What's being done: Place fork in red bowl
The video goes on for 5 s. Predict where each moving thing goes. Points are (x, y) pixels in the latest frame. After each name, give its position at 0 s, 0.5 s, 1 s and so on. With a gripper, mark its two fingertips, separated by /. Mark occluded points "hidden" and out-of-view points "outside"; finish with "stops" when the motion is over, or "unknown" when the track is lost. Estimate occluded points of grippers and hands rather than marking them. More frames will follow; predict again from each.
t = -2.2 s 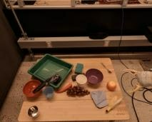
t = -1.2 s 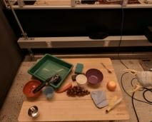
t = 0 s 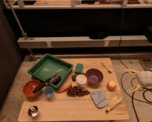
robot's right gripper: (126, 90)/(124, 71) (119, 82)/(118, 65) (111, 70)/(111, 56) (110, 68)/(110, 55) (112, 70)/(113, 57) (111, 71)/(113, 59) (109, 70)/(112, 59) (107, 72)/(110, 61) (107, 73)/(109, 62) (105, 73)/(107, 63) (104, 73)/(105, 63)

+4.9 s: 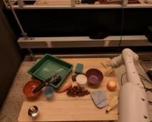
small metal fork: (107, 68) (107, 68) (107, 68) (105, 68) (104, 68) (104, 68) (104, 68) (105, 66) (106, 61) (106, 59) (103, 59)
robot's right gripper: (104, 73)/(106, 63) (104, 73)/(106, 63) (105, 74)/(106, 63) (105, 71)/(106, 67) (105, 70)/(105, 68) (105, 70)/(105, 68) (105, 70)/(106, 68) (107, 68)/(107, 66) (109, 61)/(109, 59) (110, 59)/(110, 58) (106, 59)/(106, 58)

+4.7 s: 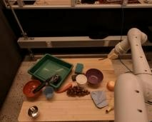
small metal fork: (105, 58) (101, 60) (95, 62) (83, 69) (73, 75) (70, 74) (57, 70) (37, 69) (21, 75) (16, 81) (17, 82)
robot's right gripper: (108, 59)/(108, 57) (104, 60)/(104, 58) (98, 62)/(97, 60) (80, 71)/(78, 69) (77, 72)/(76, 70) (76, 72)/(75, 70) (63, 65)/(61, 63) (42, 63)/(40, 61) (23, 69)/(20, 68) (18, 76)/(16, 75) (19, 76)/(17, 75)

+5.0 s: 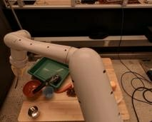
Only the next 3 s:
small metal fork: (17, 82) (25, 83) (31, 84) (31, 86) (31, 87) stops
robot's right gripper: (19, 76)/(17, 75) (30, 76)/(28, 75) (31, 77)/(29, 76) (32, 80)/(30, 79) (35, 83)/(27, 82) (38, 84)/(24, 81) (39, 82)/(24, 79)

